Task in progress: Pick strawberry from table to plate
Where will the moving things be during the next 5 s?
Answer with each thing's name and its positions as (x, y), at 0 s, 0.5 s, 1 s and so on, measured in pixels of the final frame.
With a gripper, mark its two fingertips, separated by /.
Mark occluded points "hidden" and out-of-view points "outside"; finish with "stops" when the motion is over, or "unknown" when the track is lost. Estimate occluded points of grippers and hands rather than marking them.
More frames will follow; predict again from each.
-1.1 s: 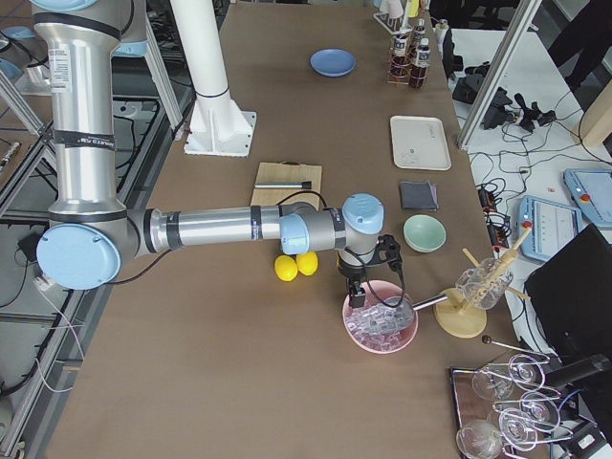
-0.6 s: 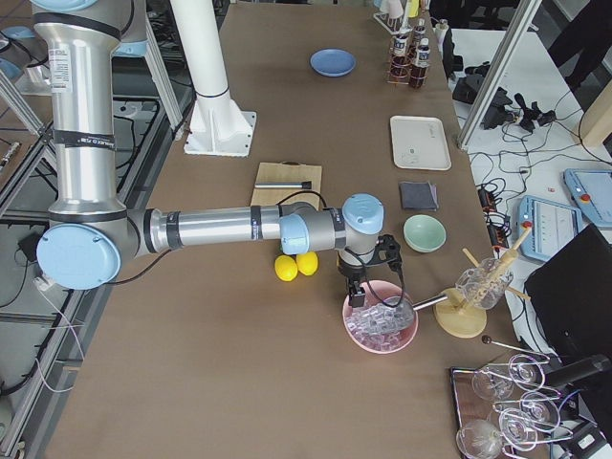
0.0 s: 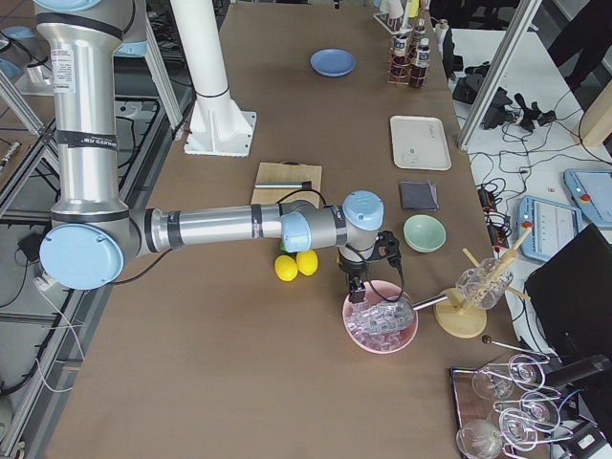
blue plate: (333, 62) (333, 62) (333, 62) (333, 63) (334, 63) (335, 64) (338, 73) (341, 85) (333, 108) (326, 119) (323, 123)
left gripper: (337, 9)/(337, 6) (336, 27)/(336, 24) (336, 46)/(336, 43) (336, 51)/(336, 48) (336, 52)/(336, 49) (336, 53)/(336, 50) (336, 62)/(336, 59) (336, 74)/(336, 71) (326, 96)/(326, 93) (320, 106)/(320, 103) (318, 108)/(317, 105)
right gripper: (358, 303)/(356, 295) (359, 292)/(357, 283) (359, 280)/(357, 272) (361, 274)/(359, 266) (362, 269)/(360, 261) (363, 264)/(361, 257) (361, 248)/(359, 240) (358, 227)/(356, 219) (357, 225)/(355, 218) (357, 224)/(355, 219) (359, 217)/(357, 212)

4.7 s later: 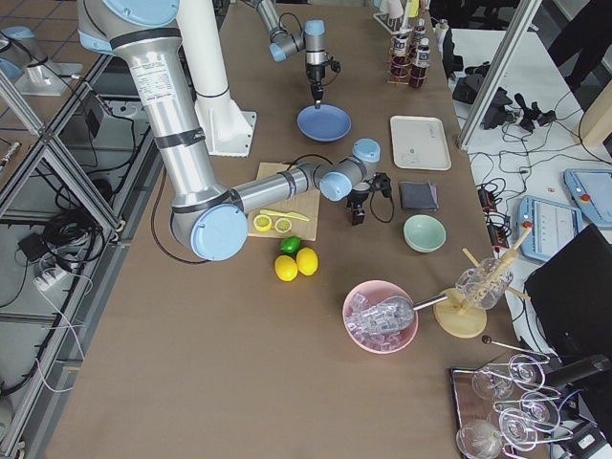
red strawberry: (352, 218) (356, 206) (360, 193) hidden hidden (318, 124) stops
left gripper: (318, 109)/(318, 106) (319, 107)/(316, 104) (320, 106)/(315, 101) (331, 89)/(326, 85) (342, 70)/(339, 67) (340, 67)/(340, 63) (340, 66)/(340, 62) (342, 58)/(342, 55) outside outside outside
right gripper: (358, 224)/(356, 219) (360, 211)/(358, 207) (363, 198)/(361, 194) (348, 168)/(347, 164) (329, 136)/(329, 132) (316, 129)/(315, 125) (318, 129)/(316, 124) (330, 135)/(328, 129) (344, 186)/(342, 179) (358, 250)/(356, 243) (373, 315)/(370, 306)

